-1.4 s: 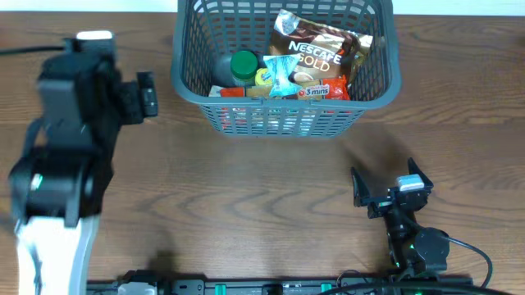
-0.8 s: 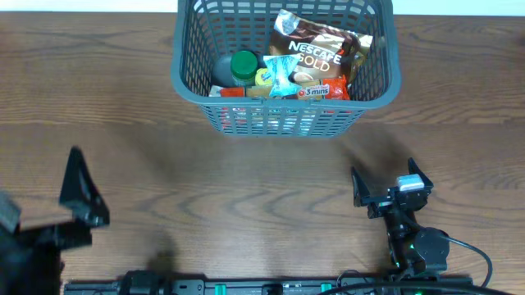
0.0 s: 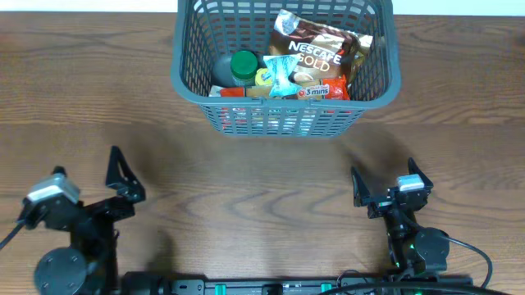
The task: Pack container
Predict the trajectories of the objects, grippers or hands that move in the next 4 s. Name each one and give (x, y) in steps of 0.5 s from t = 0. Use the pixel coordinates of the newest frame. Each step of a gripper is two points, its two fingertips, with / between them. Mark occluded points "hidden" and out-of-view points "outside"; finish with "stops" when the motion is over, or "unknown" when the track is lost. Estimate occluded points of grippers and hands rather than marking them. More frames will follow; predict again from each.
robot's left gripper: (74, 160)/(130, 149) (111, 155)/(158, 150) (124, 159)/(168, 156) (122, 164)/(167, 163) (126, 167)/(169, 165) (129, 167)/(172, 165) (127, 164)/(174, 168) (131, 167)/(177, 172) (131, 167)/(177, 172)

